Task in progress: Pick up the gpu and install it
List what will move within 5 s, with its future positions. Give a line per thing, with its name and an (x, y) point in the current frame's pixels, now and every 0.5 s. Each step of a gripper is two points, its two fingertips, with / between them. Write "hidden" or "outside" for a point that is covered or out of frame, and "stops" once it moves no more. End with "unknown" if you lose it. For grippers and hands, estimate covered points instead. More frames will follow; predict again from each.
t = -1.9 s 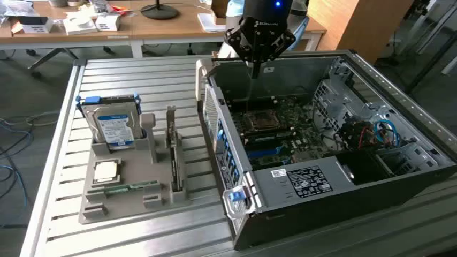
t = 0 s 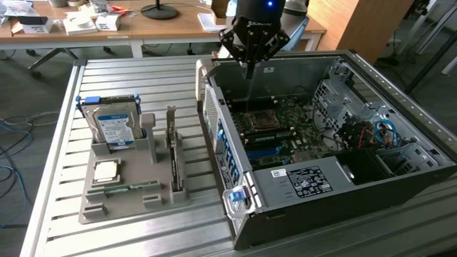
gripper: (247, 76)/(246, 76) (240, 76)/(240, 76) (234, 77)/(233, 77) (225, 77)/(224, 77) (215, 78)/(215, 78) (206, 78)/(205, 78) (195, 79)/(194, 79) (186, 80)/(186, 80) (179, 81)/(178, 81) (172, 82)/(171, 82) (171, 82)/(170, 82)

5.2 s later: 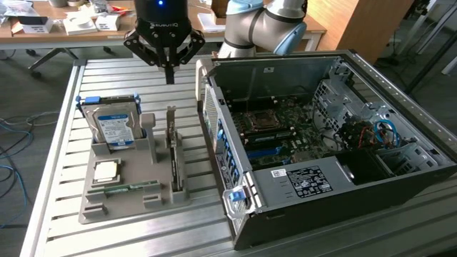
gripper: (171, 82)/(170, 82) (171, 83)/(171, 83) (171, 85)/(171, 85) (171, 87)/(170, 87) (170, 89)/(170, 89) (170, 92)/(170, 92) (170, 96)/(170, 96) (170, 100)/(169, 100) (170, 105)/(169, 105) (169, 108)/(169, 108) (169, 110)/(169, 110)

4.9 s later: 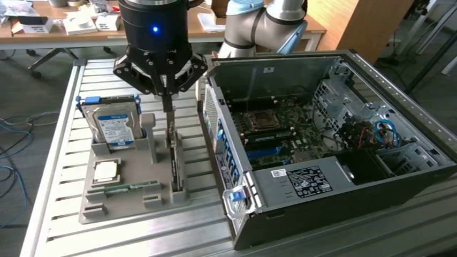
gripper: (169, 109)/(169, 109) (169, 110)/(169, 110) (169, 110)/(169, 110) (171, 109)/(167, 110) (178, 109)/(159, 110) (182, 108)/(155, 110) (182, 109)/(155, 111) (182, 113)/(156, 115) (182, 116)/(157, 118) (182, 120)/(157, 122) (182, 123)/(158, 126)

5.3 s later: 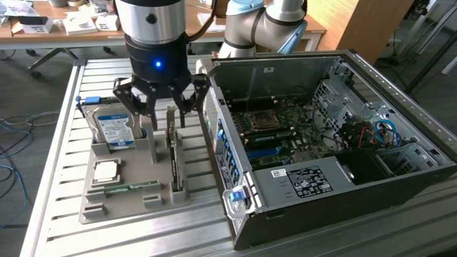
gripper: (182, 126)/(158, 128) (182, 129)/(158, 131) (182, 131)/(159, 134) (183, 135)/(159, 137) (183, 138)/(160, 140) (183, 141)/(160, 143) (183, 143)/(161, 146) (183, 146)/(161, 148) (183, 148)/(161, 150) stops

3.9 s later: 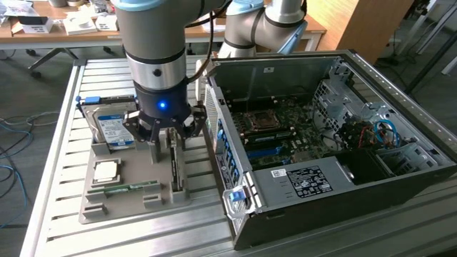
gripper: (183, 147)/(161, 150) (183, 149)/(162, 152) (183, 150)/(162, 152) (185, 150)/(164, 152) (186, 151)/(164, 153) (186, 153)/(165, 156) stops

